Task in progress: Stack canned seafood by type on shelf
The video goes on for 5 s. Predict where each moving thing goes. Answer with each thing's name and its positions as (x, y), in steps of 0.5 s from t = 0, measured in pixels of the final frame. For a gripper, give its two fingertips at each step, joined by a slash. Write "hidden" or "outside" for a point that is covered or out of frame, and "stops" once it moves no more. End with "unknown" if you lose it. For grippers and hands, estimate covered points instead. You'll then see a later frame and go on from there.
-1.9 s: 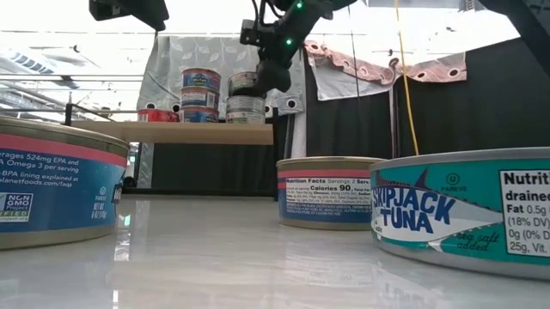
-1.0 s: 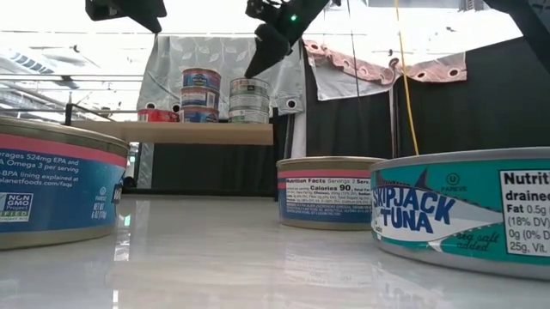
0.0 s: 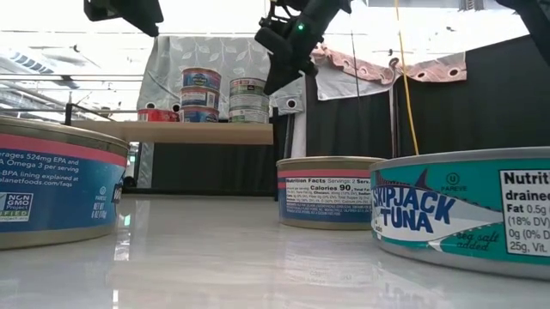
robot's left gripper: (156, 36)/(160, 23) (158, 37)/(163, 25) (154, 36)/(159, 23) outside outside outside outside outside outside outside outside
robot's right gripper: (266, 93)/(267, 93) (263, 106)/(263, 106) (270, 94)/(270, 94) outside outside outside outside outside outside outside outside

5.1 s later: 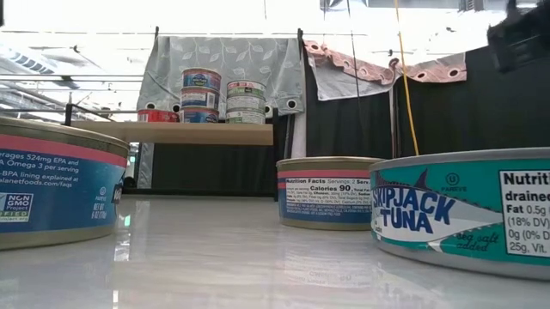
robot's left gripper: outside outside outside outside outside outside outside outside (77, 10)/(77, 6) outside outside
robot's right gripper: outside outside outside outside outside outside outside/(548, 62) outside/(539, 148) outside (548, 73)/(509, 87) outside

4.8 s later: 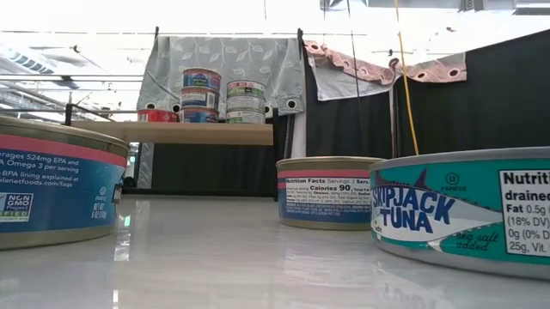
red can: hidden hidden hidden hidden hidden hidden hidden hidden (167, 48) (155, 79) (161, 93)
robot's left gripper: outside outside outside outside outside outside outside outside (150, 57)/(160, 50) (144, 84)/(155, 77) (150, 98)/(162, 89)

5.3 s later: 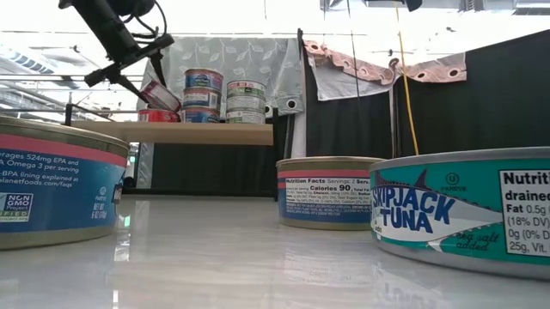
robot's left gripper: (147, 102)/(166, 91) (139, 102)/(163, 88) (139, 99)/(163, 83) (142, 94)/(159, 80) (146, 108)/(154, 104) (150, 94)/(157, 89) (159, 3)/outside outside outside outside outside
robot's right gripper: outside outside/(363, 3) outside/(362, 2) outside/(361, 1) outside/(361, 1) outside outside/(449, 10) outside outside outside outside

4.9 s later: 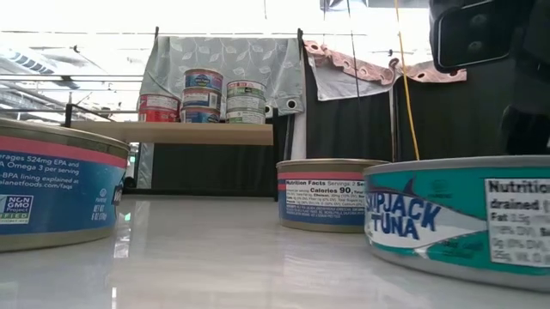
teal skipjack tuna can: (467, 221) (504, 183) (541, 146) (495, 150) (467, 152) hidden hidden hidden hidden hidden hidden
robot's right gripper: outside outside outside outside (478, 78)/(433, 130) (496, 106)/(476, 122) outside outside outside outside outside

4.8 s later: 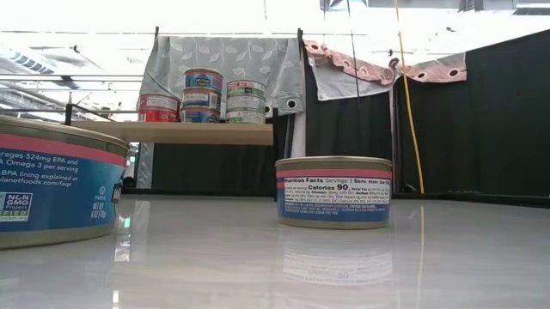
teal skipjack tuna can: hidden hidden (170, 0) (160, 23) (156, 19) (140, 44) (121, 76) (107, 102) (113, 105) (118, 108) (117, 113)
robot's left gripper: outside outside outside (143, 22)/(152, 17) (146, 10)/(151, 14) (119, 51)/(120, 56) (97, 79)/(94, 85) (94, 90)/(91, 96) (110, 94)/(107, 101) (105, 98)/(102, 108) (99, 91)/(95, 102)

